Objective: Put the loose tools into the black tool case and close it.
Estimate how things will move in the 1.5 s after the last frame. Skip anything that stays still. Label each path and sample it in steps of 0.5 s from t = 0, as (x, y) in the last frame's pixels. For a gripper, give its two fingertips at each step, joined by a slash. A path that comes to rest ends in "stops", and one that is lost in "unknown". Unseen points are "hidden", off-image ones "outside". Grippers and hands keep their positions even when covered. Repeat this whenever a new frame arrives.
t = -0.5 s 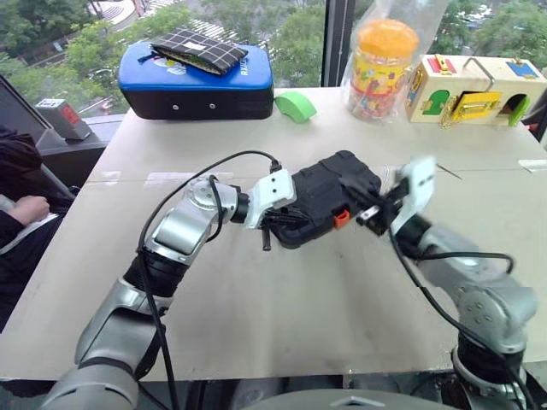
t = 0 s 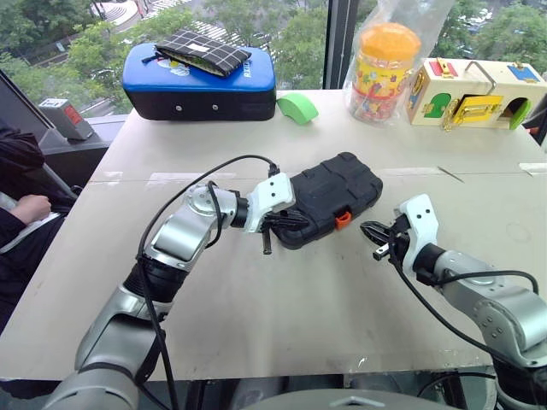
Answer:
right gripper: (362, 224)/(360, 227) (345, 208)/(343, 211) (356, 227)/(353, 231) (344, 220)/(342, 223)

